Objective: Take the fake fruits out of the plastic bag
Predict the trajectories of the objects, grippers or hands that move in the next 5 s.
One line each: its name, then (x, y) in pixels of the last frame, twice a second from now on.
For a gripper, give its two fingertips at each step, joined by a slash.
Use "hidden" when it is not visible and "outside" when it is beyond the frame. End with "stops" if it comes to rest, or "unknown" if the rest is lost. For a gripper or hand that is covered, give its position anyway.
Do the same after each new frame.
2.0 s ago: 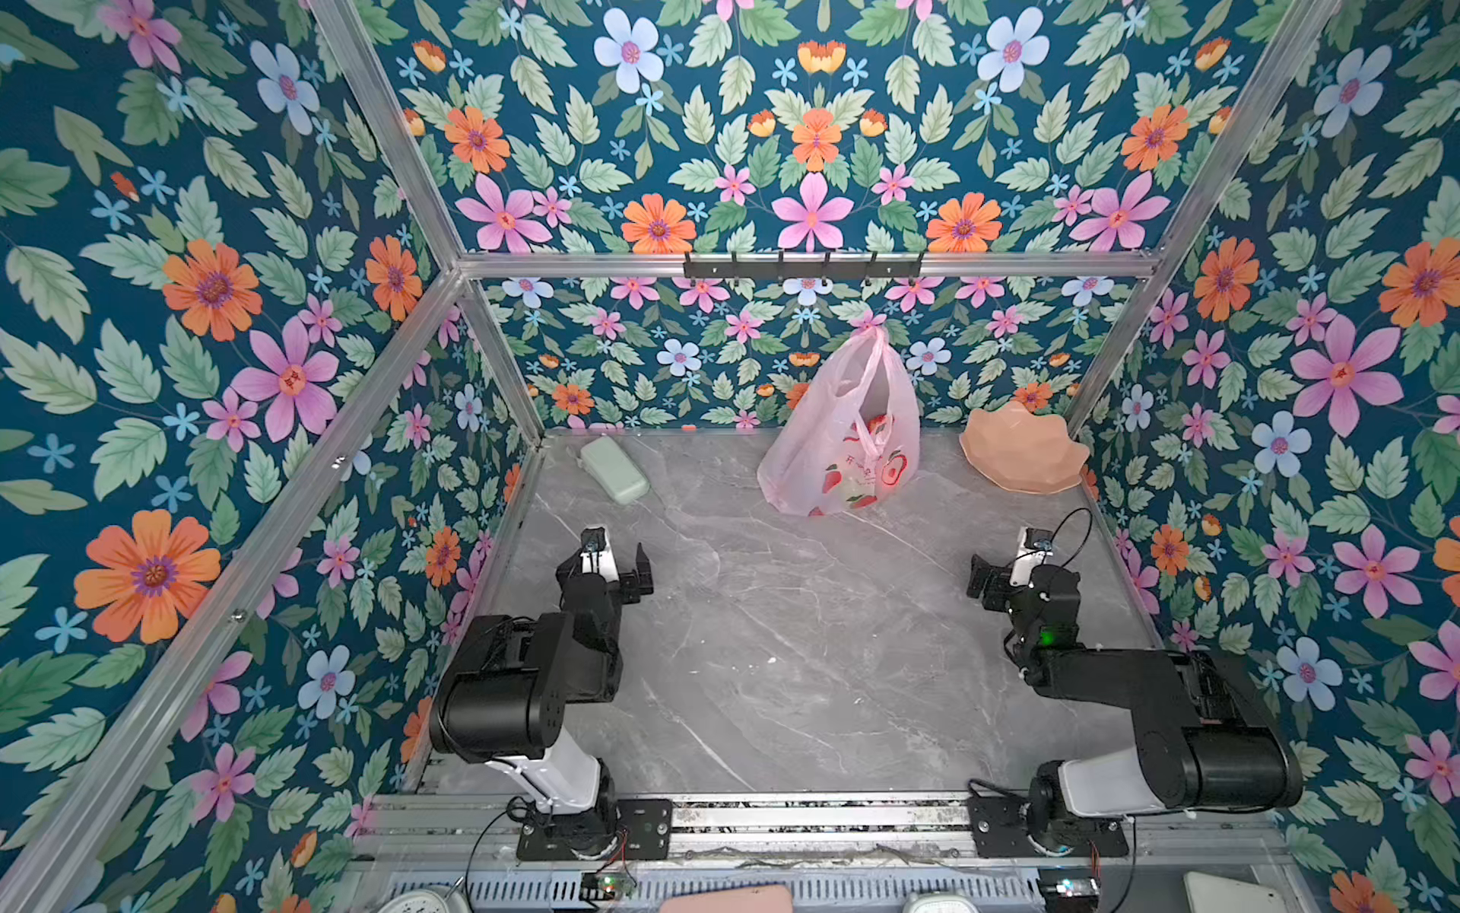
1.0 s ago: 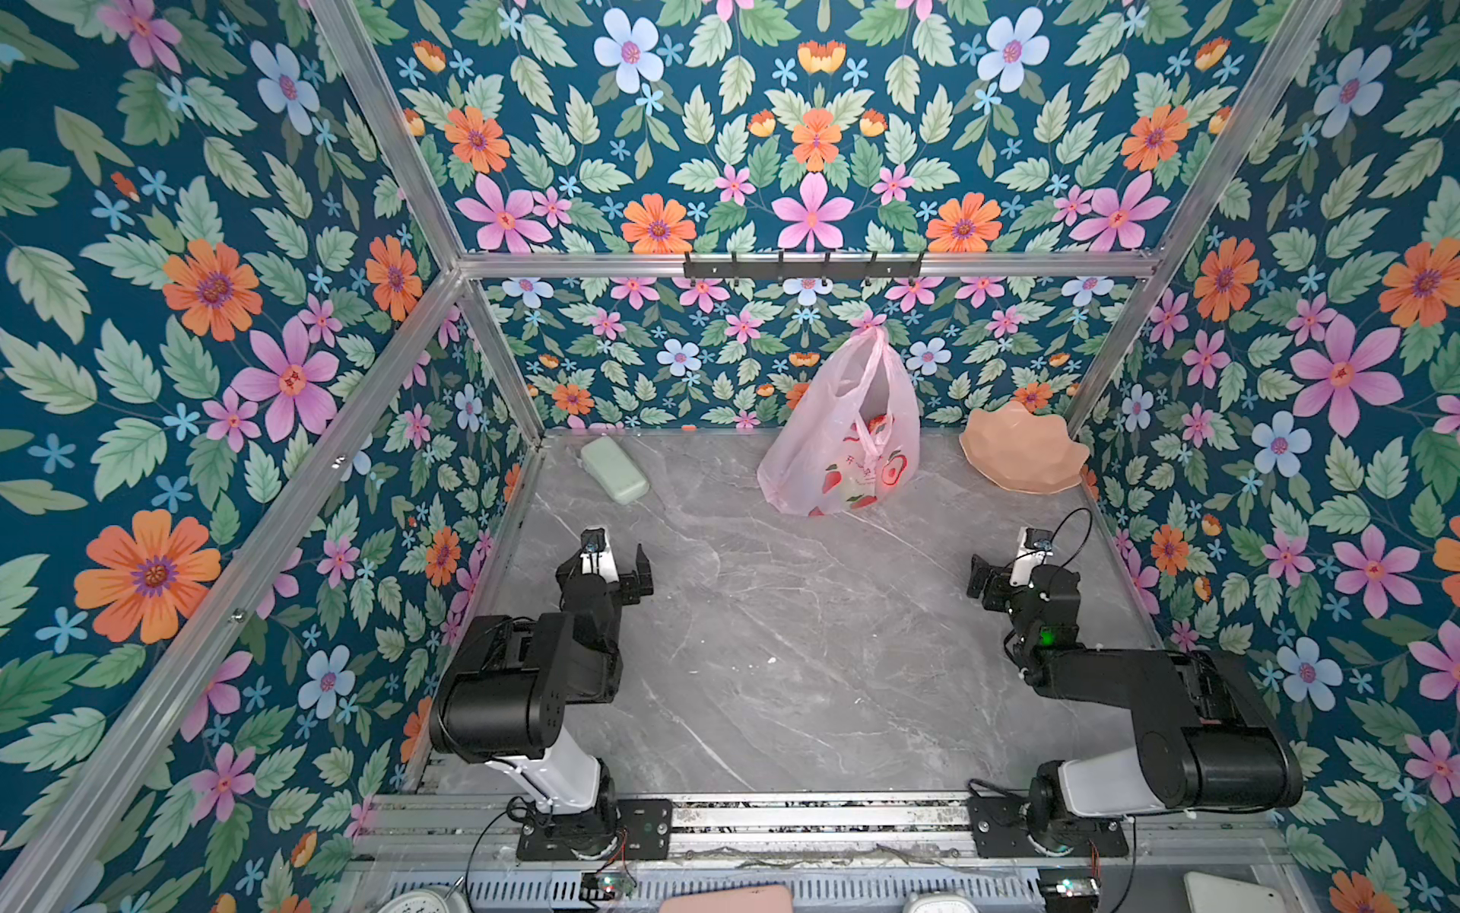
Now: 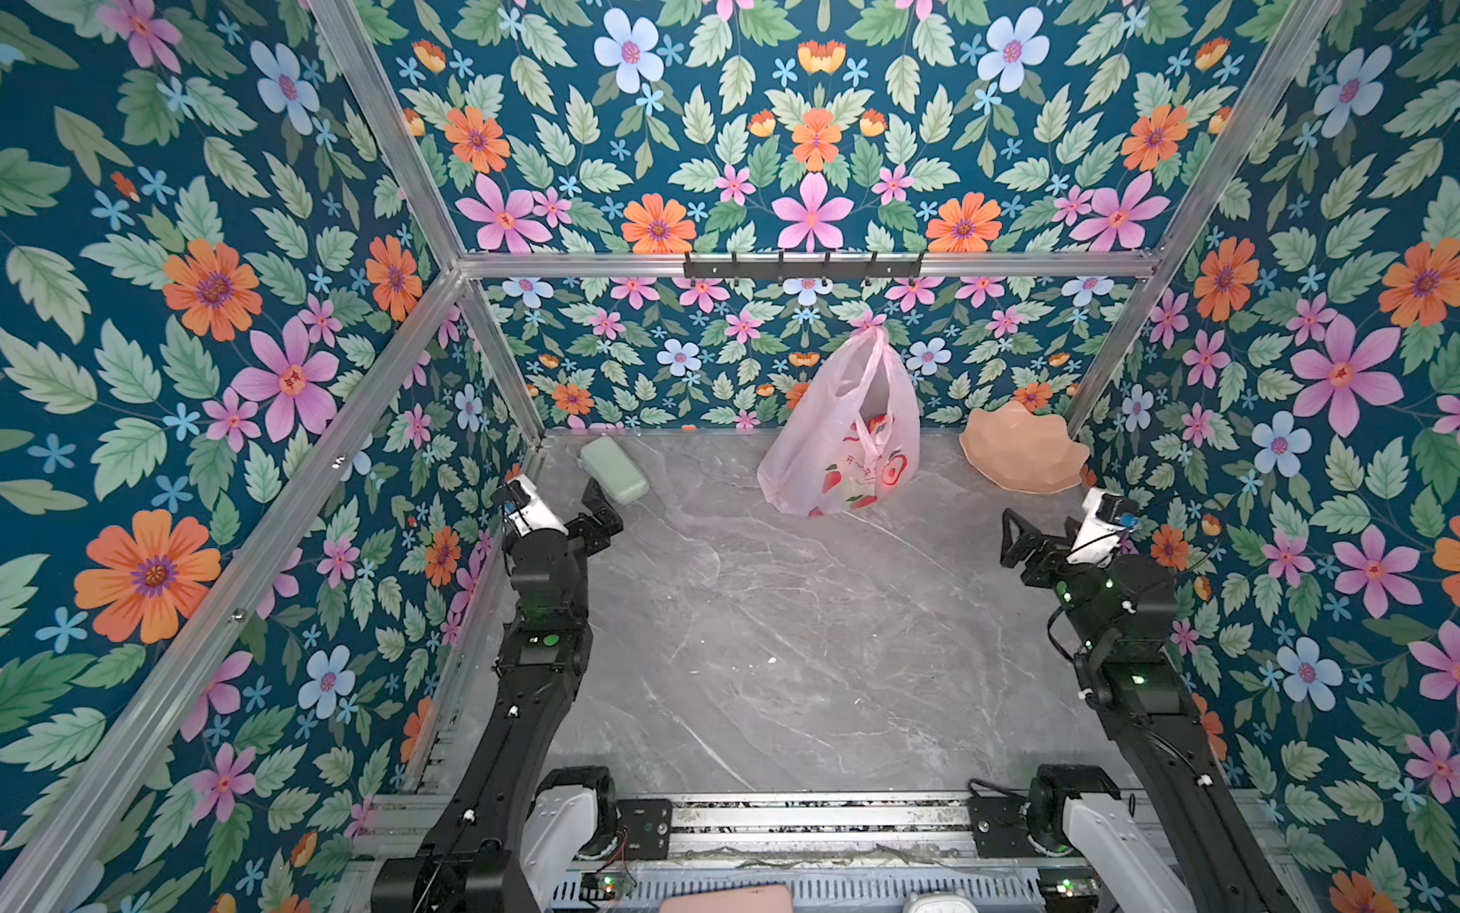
pink plastic bag: (844, 429) (844, 429) (846, 429) (849, 429) (820, 457) (792, 485) (768, 510) (762, 525) (765, 523) (782, 518) (773, 550)
yellow banana: hidden hidden hidden hidden hidden hidden hidden (780, 514) (782, 511) hidden (817, 536)
small orange: hidden hidden hidden hidden hidden hidden (753, 508) (755, 516) (751, 511) hidden (782, 520)
red strawberry: hidden hidden hidden hidden hidden hidden hidden hidden (814, 495) hidden (833, 539)
left gripper: (520, 479)/(593, 479) (675, 475)/(707, 461) (768, 435)/(794, 431) (860, 395)/(881, 402) (807, 433)/(824, 438) (754, 472)/(768, 473) (708, 509)/(720, 508) (691, 541)/(705, 539) (683, 511)/(694, 508) (699, 460)/(710, 458) (674, 570)/(685, 577)
right gripper: (1006, 509)/(1077, 516) (1017, 523)/(1081, 532) (1007, 530)/(1069, 540) (997, 536)/(1056, 548) (942, 525)/(985, 545) (886, 514)/(914, 541) (830, 498)/(846, 528) (773, 466)/(785, 475) (818, 425)/(825, 434) (878, 486)/(876, 498) (874, 550)/(869, 561)

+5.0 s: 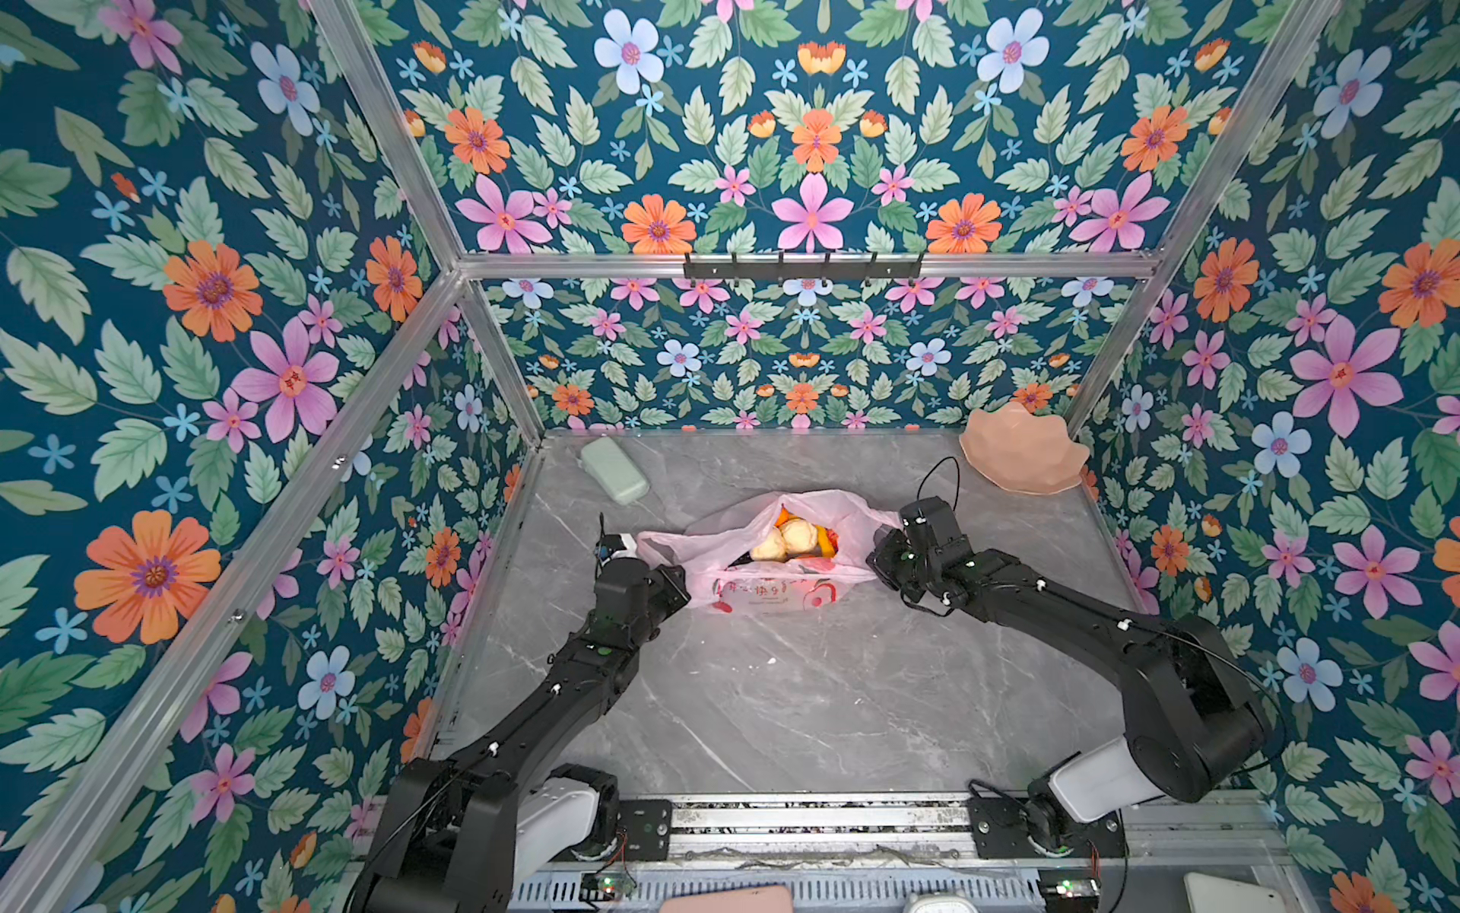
dark purple grapes: (741, 559) (739, 557) (739, 555) (739, 555) hidden hidden hidden (751, 523) stops
left gripper: (675, 571)/(687, 577) (659, 564)/(668, 575) (659, 517)/(684, 534) (755, 532)/(780, 538) (756, 557)/(777, 559) (724, 513)/(739, 514) (711, 500)/(723, 500) (715, 512)/(726, 512) (717, 520)/(729, 520) (707, 523)/(718, 523) (693, 500)/(703, 505)
right gripper: (874, 550)/(869, 561) (878, 543)/(874, 555) (881, 544)/(875, 556) (881, 550)/(876, 564) (888, 549)/(882, 562) (892, 542)/(887, 554) (891, 529)/(889, 546) (884, 511)/(888, 540) (855, 523)/(874, 541) (839, 553)/(859, 556) (871, 536)/(873, 542)

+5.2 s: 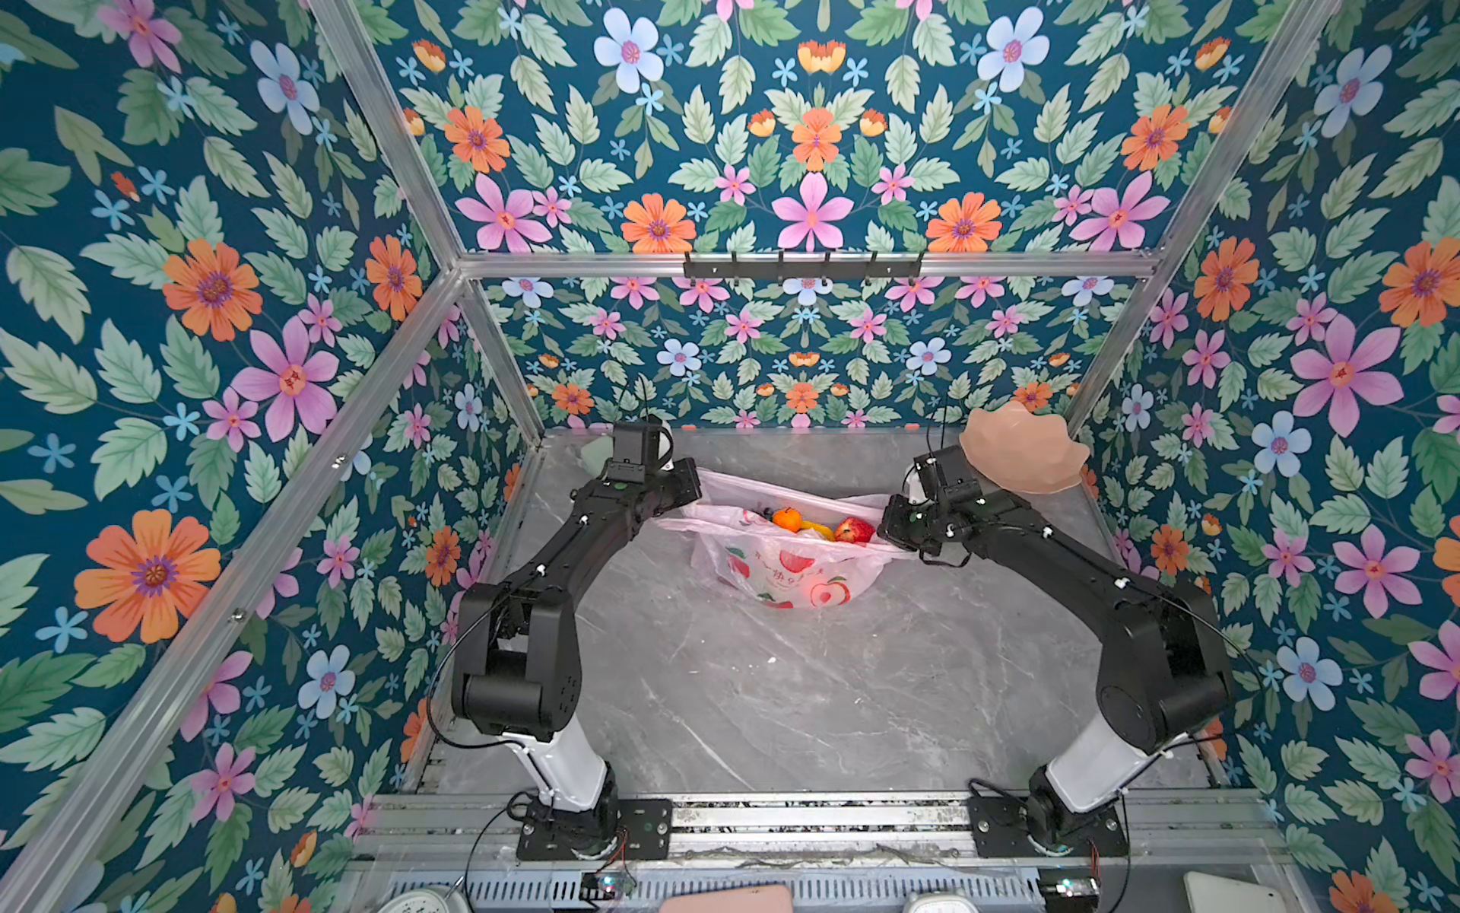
dark purple grapes: (760, 520) (759, 526) (757, 535) (751, 539) (740, 553) (730, 568) (730, 566) (735, 546) (736, 559) (741, 567) (742, 552)
left gripper: (689, 488)/(698, 495) (714, 496)/(728, 500) (736, 519)/(755, 521) (728, 552)/(745, 556) (706, 579)/(716, 586) (692, 592)/(705, 599) (706, 583)/(726, 585) (681, 540)/(693, 545) (696, 555)/(703, 564) (705, 565)/(713, 574) (699, 544)/(706, 553)
right gripper: (885, 523)/(881, 532) (873, 528)/(870, 539) (860, 539)/(857, 553) (863, 540)/(861, 553) (872, 531)/(869, 542) (873, 520)/(869, 529) (872, 518)/(867, 527) (872, 517)/(868, 526) (866, 516)/(862, 526) (866, 540)/(861, 550) (879, 559)/(875, 569)

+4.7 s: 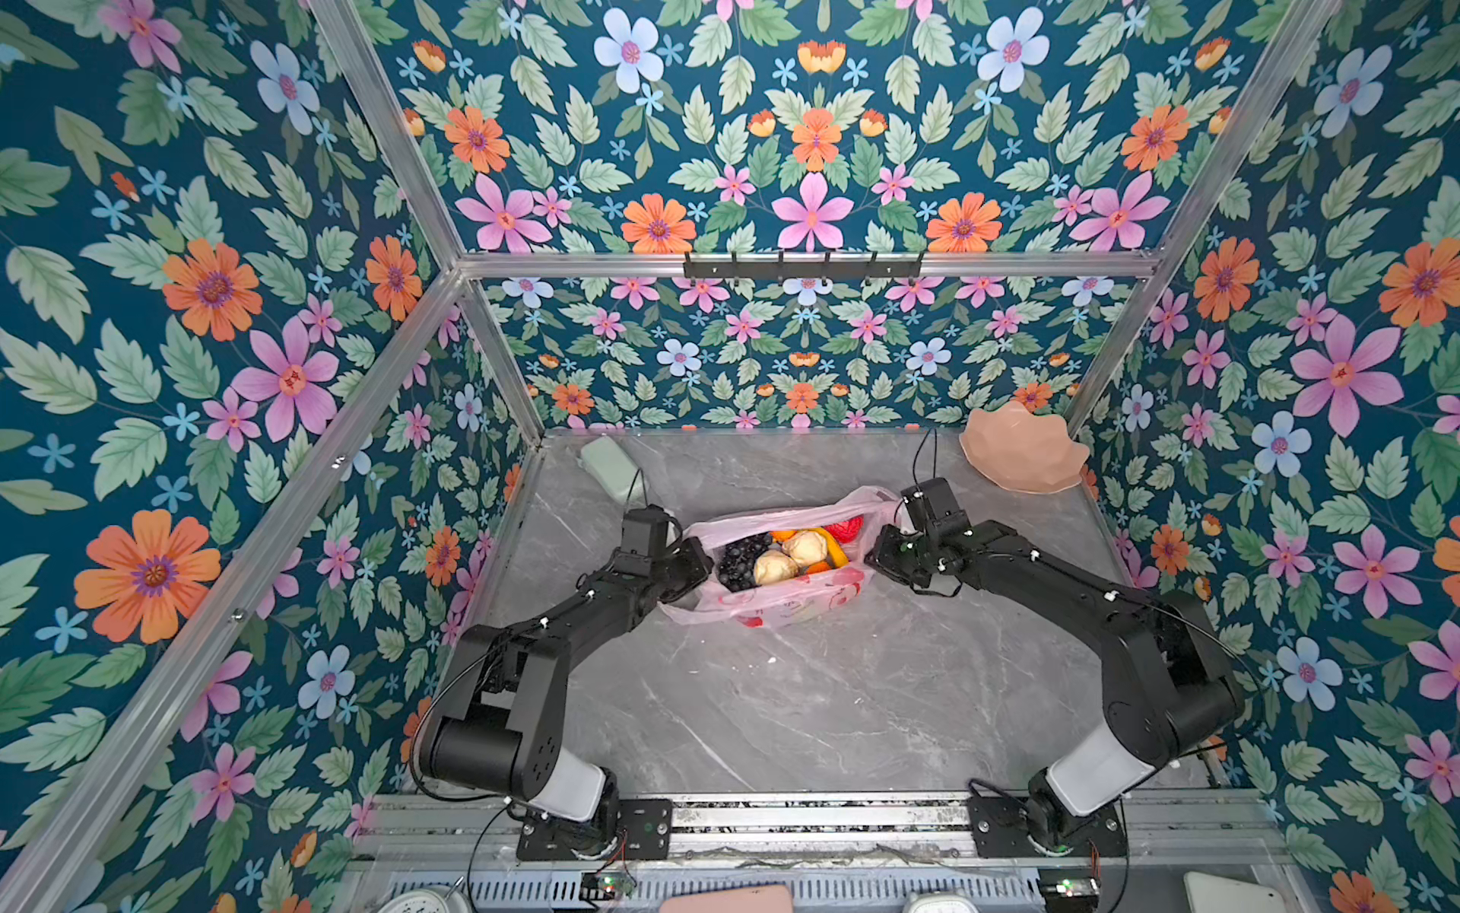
left gripper: (700, 561)/(707, 571) (698, 535)/(705, 544) (708, 557)/(715, 566) (689, 591)/(696, 600) (683, 583)/(690, 592) (674, 580)/(681, 589) (663, 585)/(671, 594) (683, 581)/(690, 590) (708, 586)/(715, 595) stops
right gripper: (871, 550)/(867, 559) (883, 564)/(879, 573) (875, 573)/(871, 582) (877, 583)/(873, 592) (867, 550)/(877, 574) (855, 510)/(861, 530) (839, 483)/(834, 492) (835, 486)/(830, 495) (837, 528)/(840, 545) (862, 542)/(862, 556) (870, 546)/(868, 557)

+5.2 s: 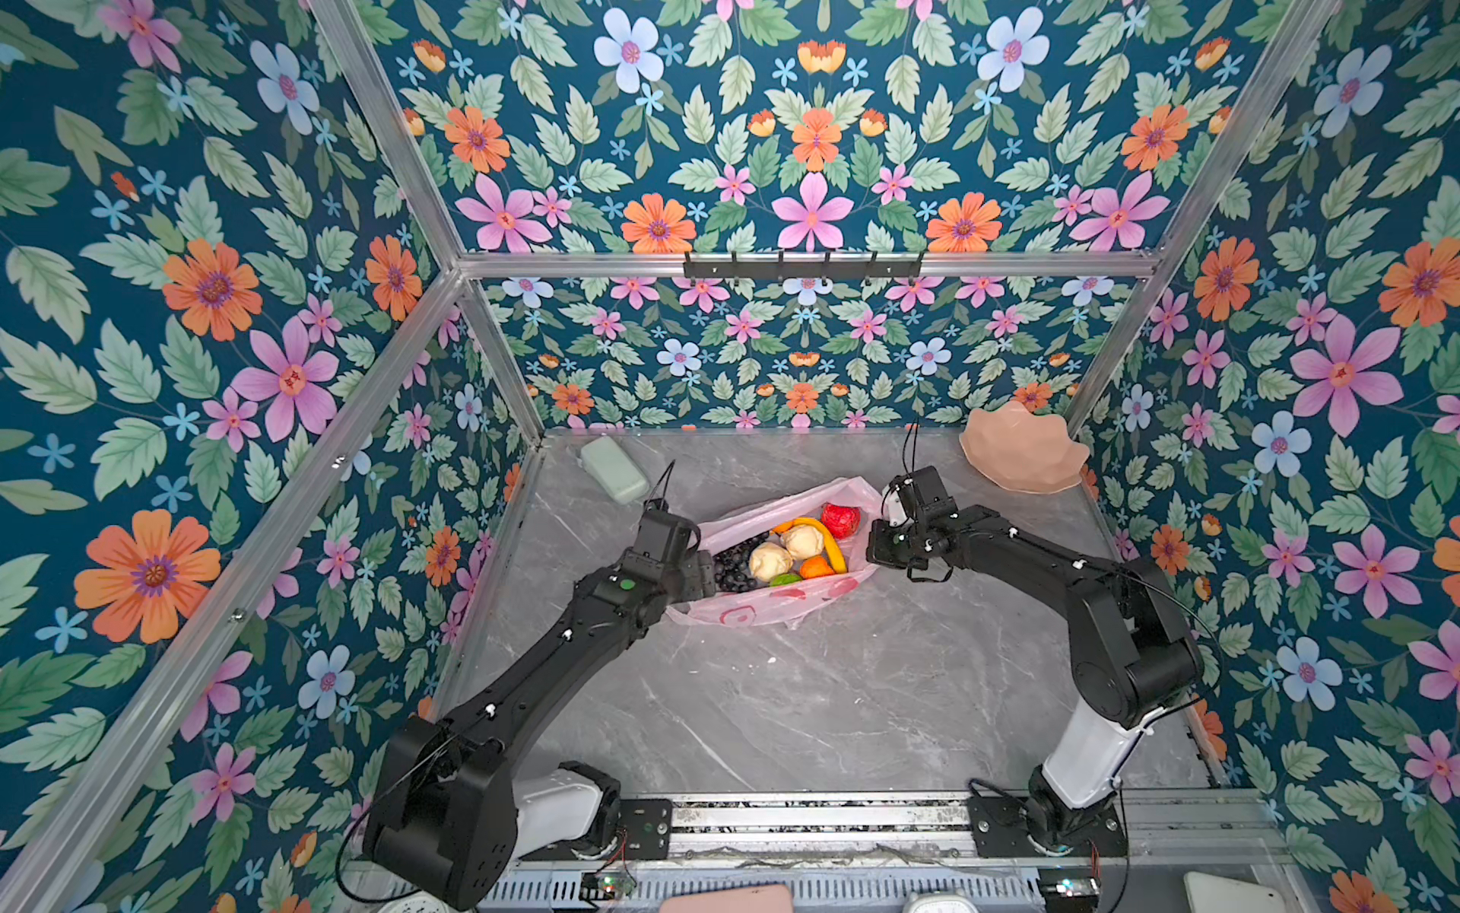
pink plastic bag: (773, 555) (762, 557) (749, 557) (726, 582) (730, 580) stops
dark purple grapes: (735, 566) (735, 552) (723, 555) (695, 583) stops
yellow banana: (821, 539) (821, 555) (801, 547) (766, 559) stops
cream pear: (769, 561) (764, 564) (750, 570) (724, 593) stops
round cream fruit: (803, 541) (798, 548) (782, 551) (754, 569) stops
small orange: (780, 532) hidden (758, 522) (725, 538) stops
large orange: (814, 568) (814, 571) (798, 582) (772, 599) stops
red strawberry: (839, 520) hidden (814, 543) (780, 553) (782, 541) stops
green bumpy fruit: (785, 584) (785, 582) (771, 600) (746, 625) stops
left gripper: (698, 582)/(712, 584) (678, 532)/(691, 532) (687, 529)/(696, 536) (662, 562)/(669, 571) (668, 567)/(677, 576) (669, 574)/(675, 583) (671, 582)/(678, 592) stops
right gripper: (869, 546)/(867, 557) (871, 552)/(869, 564) (840, 562)/(840, 573) (805, 571)/(805, 582) (823, 559)/(821, 572) (854, 529)/(864, 550) (963, 497)/(981, 517) (1001, 482)/(1013, 501) (1022, 471)/(1031, 493) stops

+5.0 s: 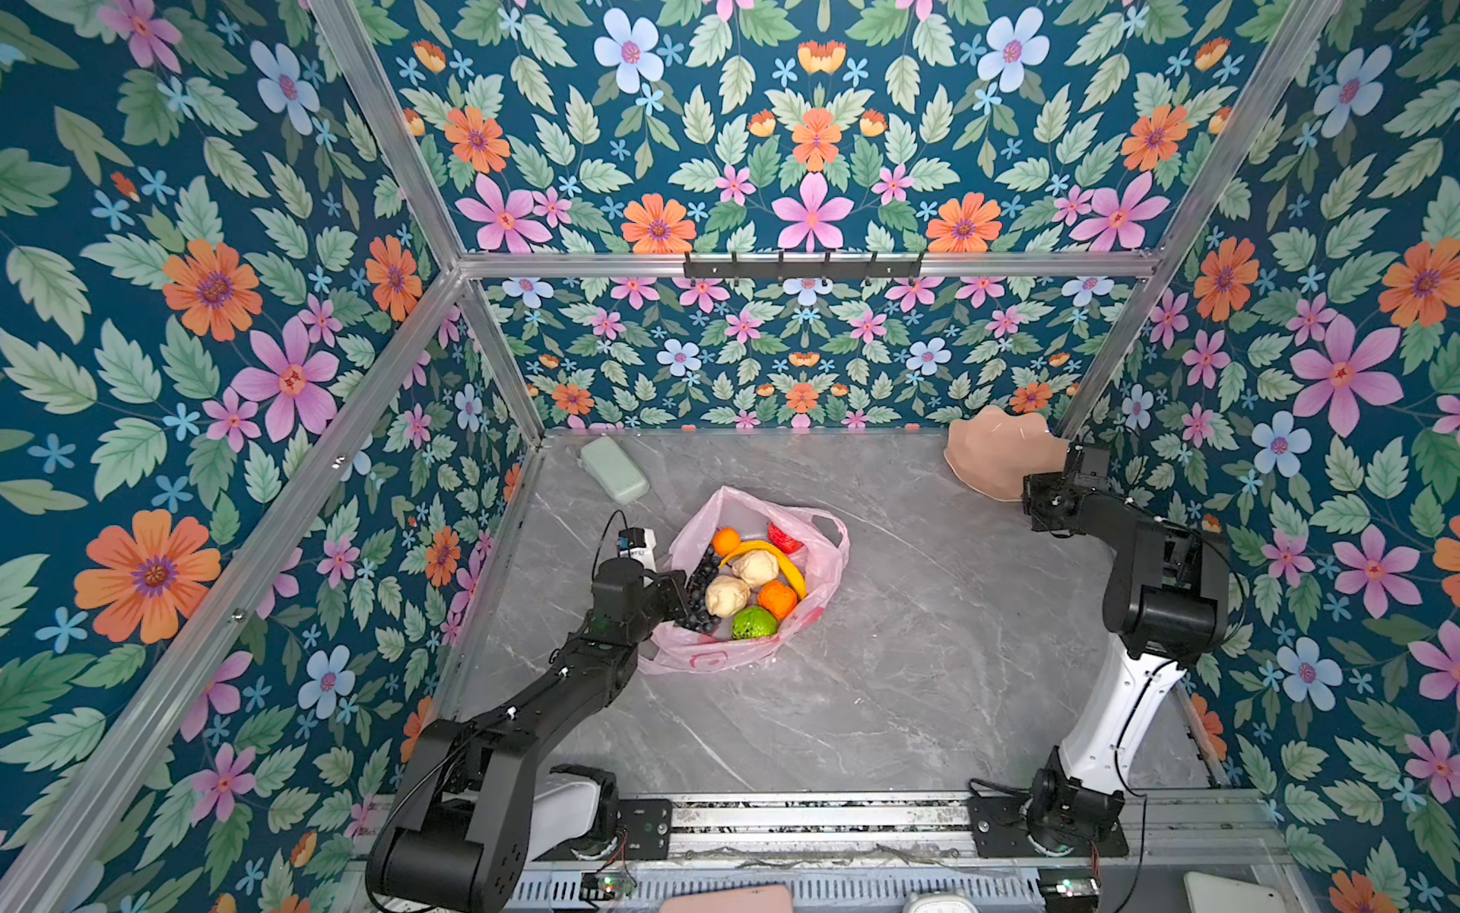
pink plastic bag: (741, 582) (741, 582) (741, 580) (740, 578) (739, 577) (739, 577) (739, 576) (739, 574) (746, 573) (765, 571) (769, 571)
peach scalloped bowl: (1008, 456) (983, 495) (958, 548) (927, 625) (918, 661) (921, 670) stops
yellow banana: (773, 561) (773, 561) (773, 559) (772, 559) (771, 559) (771, 559) (771, 559) (773, 559) (775, 559) (798, 557) (803, 557)
red strawberry: (782, 541) (782, 541) (782, 541) (782, 541) (782, 541) (782, 541) (782, 541) (782, 539) (786, 537) (807, 535) (812, 534)
left gripper: (682, 584)/(689, 593) (680, 584)/(687, 593) (680, 582)/(687, 591) (680, 575)/(687, 584) (680, 572)/(687, 581) (680, 571)/(687, 580) (681, 569)/(688, 578) (685, 565)/(692, 574) (706, 562)/(713, 571) (721, 561)/(728, 571) (721, 560)/(728, 569)
right gripper: (1024, 482)/(1027, 500) (1011, 534)/(1011, 550) (997, 591)/(999, 603) (980, 663)/(982, 673) (977, 680)/(988, 698) (985, 665)/(1012, 698) (953, 611)/(982, 641) (848, 547)/(861, 567) (821, 534)/(826, 547) (848, 529)/(850, 540) (809, 518)/(824, 542)

